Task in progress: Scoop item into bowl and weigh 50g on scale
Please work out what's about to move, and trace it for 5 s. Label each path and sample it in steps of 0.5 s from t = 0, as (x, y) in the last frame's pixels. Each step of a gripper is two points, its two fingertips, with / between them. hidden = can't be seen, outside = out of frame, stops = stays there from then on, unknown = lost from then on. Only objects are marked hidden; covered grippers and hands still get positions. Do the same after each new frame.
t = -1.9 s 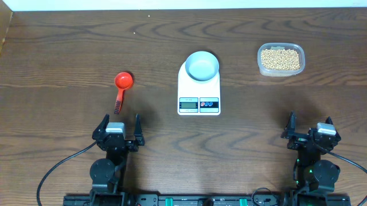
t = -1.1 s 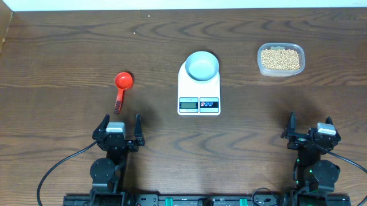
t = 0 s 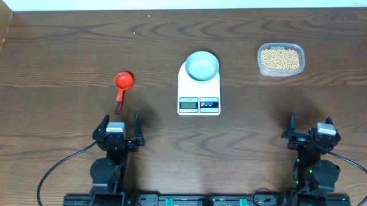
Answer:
robot's left gripper: (109, 116)/(137, 117) (109, 116)/(137, 117) (109, 116)/(137, 117) (110, 117)/(138, 118) (112, 105)/(141, 107) (119, 86)/(146, 90) (114, 66)/(142, 67) (99, 59)/(125, 58) (104, 70)/(117, 70) (113, 78)/(120, 78) (115, 79)/(119, 79)

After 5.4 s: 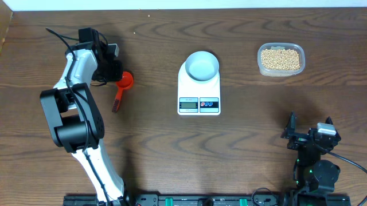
red measuring scoop: (122, 88) (123, 88) (124, 81) (105, 43) (111, 38) (151, 45) (159, 47) (163, 41) (165, 39) (165, 37) (165, 45)
robot's left gripper: (117, 77)/(120, 77) (120, 83)/(121, 83) (118, 76)/(119, 75) (95, 38)/(96, 37) (104, 36)/(104, 35) (145, 42)/(145, 41) (152, 45)/(153, 44) (156, 39)/(156, 38) (159, 38)/(159, 37) (159, 39)/(159, 37) (159, 48)/(159, 46)
robot's right gripper: (293, 113)/(327, 119) (293, 113)/(327, 119) (293, 113)/(327, 119) (293, 113)/(327, 119) (293, 113)/(327, 119) (293, 113)/(327, 119) (293, 113)/(327, 118) (281, 110)/(314, 108) (267, 94)/(296, 80) (229, 62)/(240, 46) (188, 63)/(195, 48)

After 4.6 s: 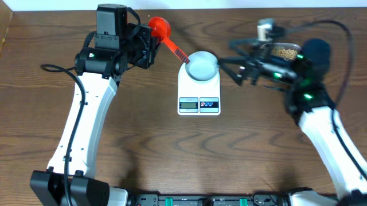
red measuring scoop: (165, 37) (166, 47) (174, 55) (184, 57) (184, 54) (184, 52) (185, 51) (187, 52) stops
robot's left gripper: (159, 40)/(160, 39) (158, 53)/(158, 52) (168, 62)/(168, 60) (176, 63)/(177, 62) (175, 59)/(175, 58) (175, 58)/(175, 57) (175, 57)/(175, 56) (180, 58)/(180, 57) stops
robot's right gripper: (217, 60)/(226, 45) (187, 64)/(193, 50) (188, 64)/(193, 62) (192, 62)/(193, 62) (193, 59)/(195, 60) (192, 59)/(194, 60) (192, 59)/(194, 60) (192, 59)/(193, 60) (193, 59)/(193, 59) stops

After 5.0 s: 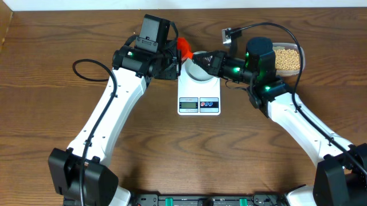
red measuring scoop: (188, 52) (194, 51) (202, 48) (235, 51) (255, 54) (266, 59) (278, 63) (280, 64) stops
robot's left gripper: (180, 60)/(181, 57) (186, 56)/(187, 49) (174, 49)/(176, 42) (161, 57)/(166, 54) (167, 73)/(172, 72) (182, 91)/(185, 91) (196, 98)/(197, 98) (202, 99)/(203, 99) (203, 102)/(204, 102) stops
robot's right gripper: (195, 57)/(195, 57) (199, 57)/(199, 57) (208, 54)/(208, 54) (231, 58)/(231, 58) (277, 65)/(277, 65) (282, 69)/(282, 69) stops

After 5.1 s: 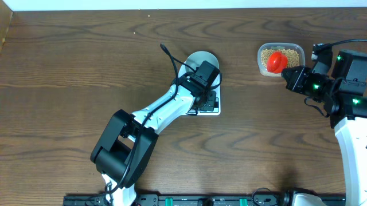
robot's left gripper: (205, 103)/(206, 103) (205, 103)/(205, 103) (204, 103)/(205, 104) (204, 104)/(205, 105) (204, 104)/(205, 104) (204, 104)/(205, 104) (204, 102)/(204, 102) (198, 108)/(199, 108) (198, 91)/(199, 91) (191, 85)/(192, 86) (190, 84)/(193, 85)

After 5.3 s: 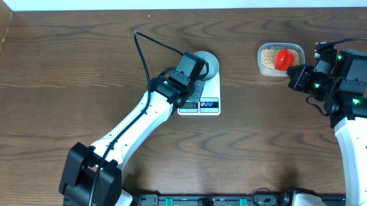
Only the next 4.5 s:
red measuring scoop: (286, 64) (286, 64) (286, 64) (286, 65) (286, 65) (286, 66) (286, 66) (286, 66) (286, 68) (287, 72)
robot's left gripper: (190, 83)/(193, 84) (188, 89)/(189, 89) (183, 97)/(184, 97) (172, 94)/(173, 94) (172, 98)/(172, 99) (161, 93)/(179, 104) stops

